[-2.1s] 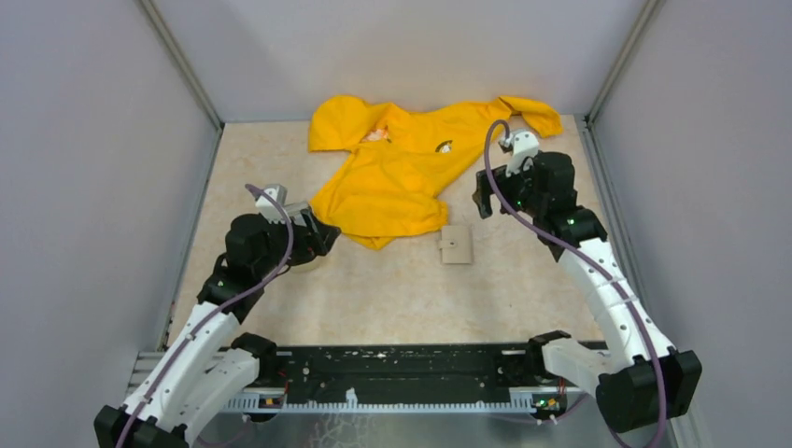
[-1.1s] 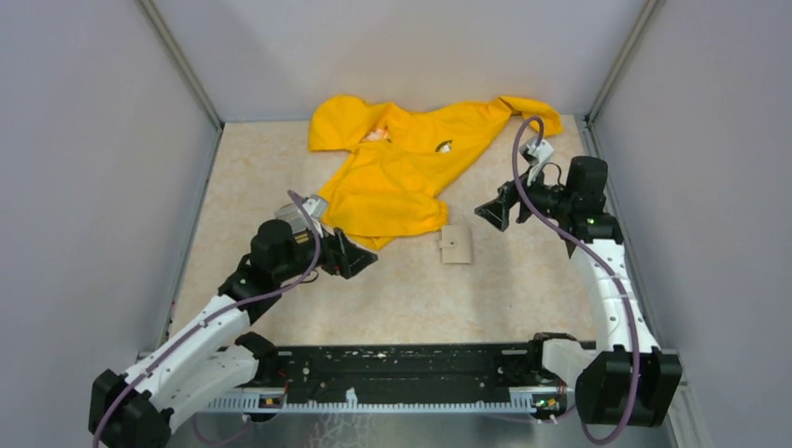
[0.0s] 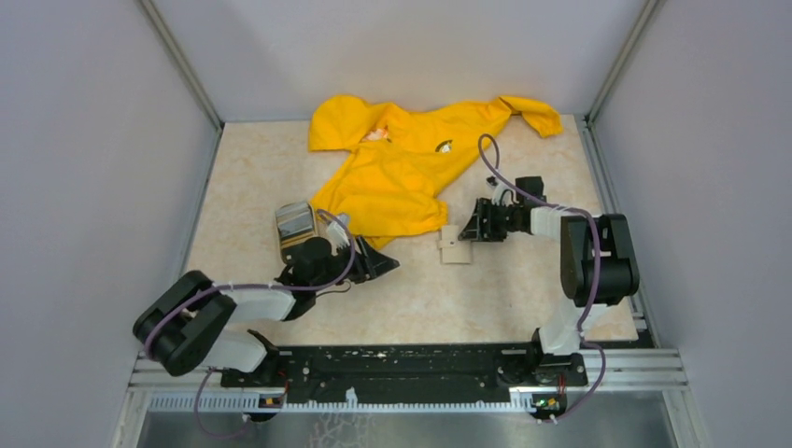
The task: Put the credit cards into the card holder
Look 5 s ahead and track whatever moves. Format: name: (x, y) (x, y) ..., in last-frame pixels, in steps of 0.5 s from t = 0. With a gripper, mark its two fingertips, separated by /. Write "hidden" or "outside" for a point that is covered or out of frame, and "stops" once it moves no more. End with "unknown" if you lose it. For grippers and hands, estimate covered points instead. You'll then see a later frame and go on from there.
beige card holder with blue sleeves: (455, 244) (440, 261) (427, 283) (421, 293) (422, 294) (421, 292) (416, 284) (412, 278) (409, 274) (405, 270) (401, 266)
robot's left gripper: (388, 266)/(398, 263) (397, 263)/(410, 262) (387, 263)/(401, 273) (378, 277)/(392, 296) (403, 289)/(408, 303) (411, 290)/(411, 290) (412, 280)/(412, 280) (411, 273)/(411, 273) (408, 275)/(408, 275) (402, 273)/(402, 273) (397, 266)/(397, 266)
robot's right gripper: (458, 239)/(470, 240) (455, 246)/(456, 246) (424, 275)/(424, 274) (422, 278)/(422, 277) (421, 281)/(421, 280) (425, 286)/(423, 273) (430, 302)/(423, 285) (426, 286)/(422, 274) (421, 283)/(420, 280) (419, 290)/(419, 289) (421, 308)/(418, 302)

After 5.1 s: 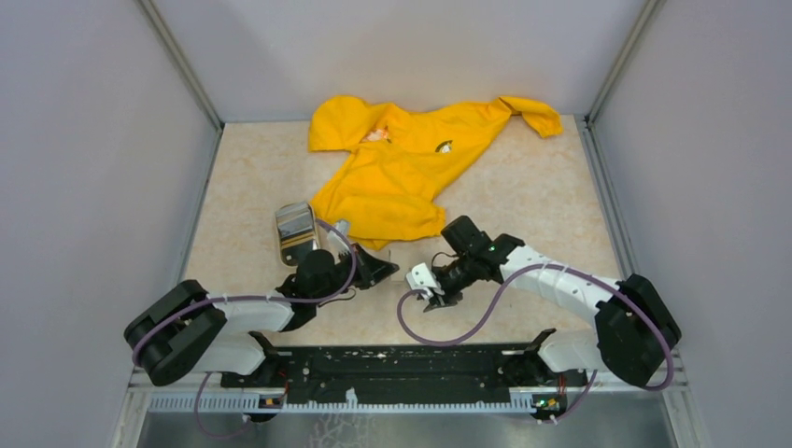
beige card holder with blue sleeves: (400, 265) (398, 265) (396, 266) (396, 266) (402, 272) (411, 278) (414, 276) (411, 274) (409, 274) (415, 274) (423, 273)
robot's left gripper: (397, 266)/(397, 266) (397, 266)/(397, 266) (395, 266)/(395, 266) (397, 265)/(397, 265) (396, 273)/(397, 265) (399, 283)/(406, 276) (396, 288)/(405, 293) (392, 282)/(402, 297) (397, 289)/(399, 294) (406, 287)/(406, 287) (418, 288)/(418, 288)
robot's right gripper: (423, 310)/(418, 300) (426, 284)/(421, 256) (427, 290)/(422, 257) (424, 274)/(423, 261) (424, 271)/(424, 270) (428, 259)/(428, 258) (433, 253)/(434, 252) (434, 253)/(434, 252) (434, 252)/(434, 251) (439, 250)/(443, 235) (445, 257)/(447, 229)

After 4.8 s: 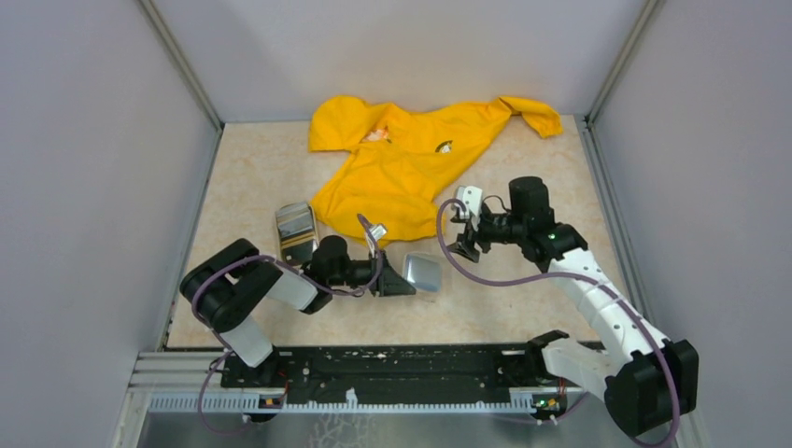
robot's left gripper: (415, 290)/(415, 290) (419, 287)/(419, 287) (419, 289)/(419, 289) (418, 288)/(418, 288) (416, 286)/(416, 286) (415, 289)/(415, 289) (416, 292)/(416, 292) (415, 296)/(415, 296) (414, 296)/(414, 298) (413, 299)/(413, 299) (398, 305)/(398, 305)
robot's right gripper: (444, 246)/(451, 220) (437, 275)/(434, 257) (423, 278)/(422, 262) (419, 283)/(418, 258) (419, 278)/(418, 264) (420, 280)/(419, 260) (418, 281)/(418, 258) (416, 276)/(416, 269) (417, 277)/(416, 274) (416, 289)/(416, 280) (413, 286)/(414, 270)

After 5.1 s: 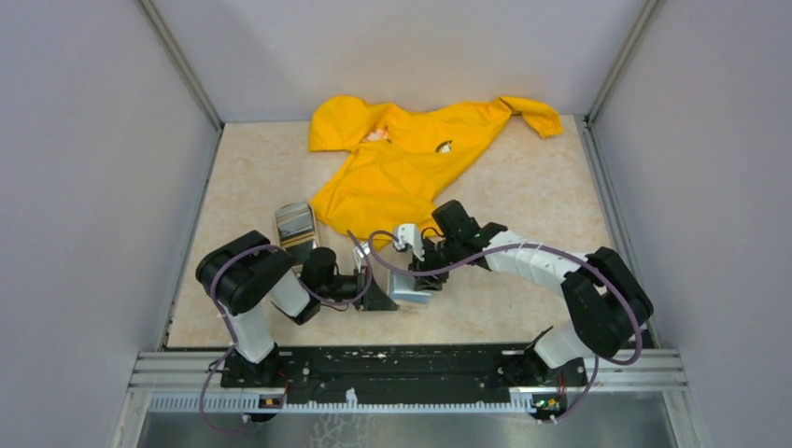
beige card holder with blue sleeves: (411, 285) (411, 284) (411, 283) (418, 279) (428, 270) (436, 263) (440, 261) stops
robot's left gripper: (397, 307)/(397, 307) (397, 306)/(397, 306) (397, 307)/(397, 307) (401, 301)/(401, 301) (394, 276)/(401, 278) (412, 271)/(416, 273) (435, 251)/(439, 252) (444, 250)/(446, 251) (447, 252)/(449, 253) (441, 247)/(445, 249) (400, 231)/(412, 239)
robot's right gripper: (413, 289)/(414, 273) (415, 301)/(414, 273) (418, 286)/(419, 264) (424, 265)/(425, 261) (442, 256)/(443, 254) (450, 251)/(455, 246) (458, 251)/(459, 250) (458, 243)/(460, 241) (454, 251)/(455, 250) (456, 253)/(457, 252) (446, 238)/(448, 233)

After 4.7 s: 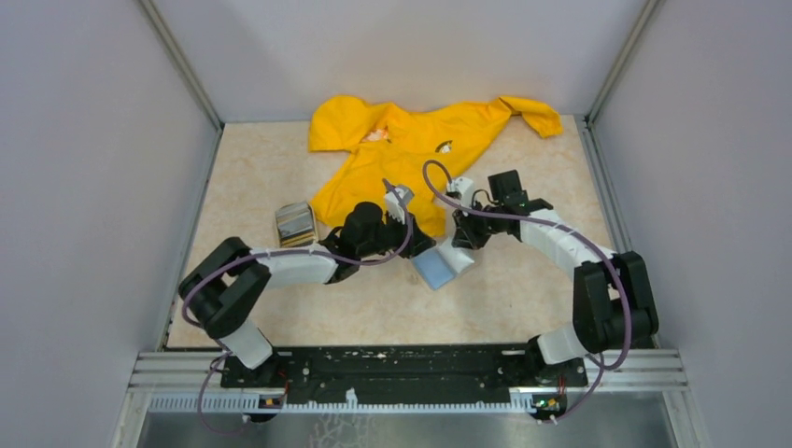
oval tray of credit cards: (297, 235) (297, 235) (297, 235) (298, 239) (321, 254) (348, 261) stops
robot's left gripper: (431, 240)/(435, 242) (359, 216)/(388, 229) (310, 217)/(338, 218) (315, 259)/(330, 257) (352, 269)/(362, 267) (388, 261)/(398, 260) (339, 243)/(356, 246) (325, 244)/(343, 248) (316, 239)/(345, 244) (317, 242)/(325, 242) (289, 241)/(300, 237)
robot's right gripper: (453, 244)/(454, 242) (437, 230)/(440, 212) (435, 252)/(436, 233) (435, 247)/(436, 228) (435, 246)/(437, 227) (436, 247)/(438, 227) (437, 247)/(438, 228) (437, 248)/(438, 229) (437, 248)/(438, 229) (436, 248)/(437, 229) (412, 274)/(411, 259)

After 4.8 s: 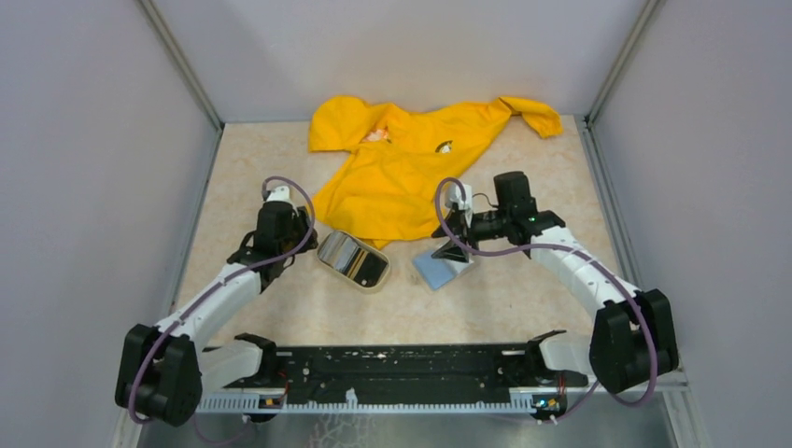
oval tray of credit cards: (354, 261) (354, 261) (354, 255) (355, 243) stops
robot's left gripper: (298, 236)/(314, 232) (295, 240)/(302, 237) (293, 234)/(305, 228) (314, 243)/(330, 235) (314, 254)/(329, 241) (317, 245)/(332, 232) (321, 246)/(336, 234) (330, 246)/(346, 234) (332, 241)/(345, 231) (332, 238)/(340, 233) (329, 241)/(331, 240)
robot's right gripper: (430, 255)/(430, 237) (370, 304)/(369, 300) (364, 284)/(364, 281) (382, 269)/(383, 264) (400, 252)/(400, 245) stops

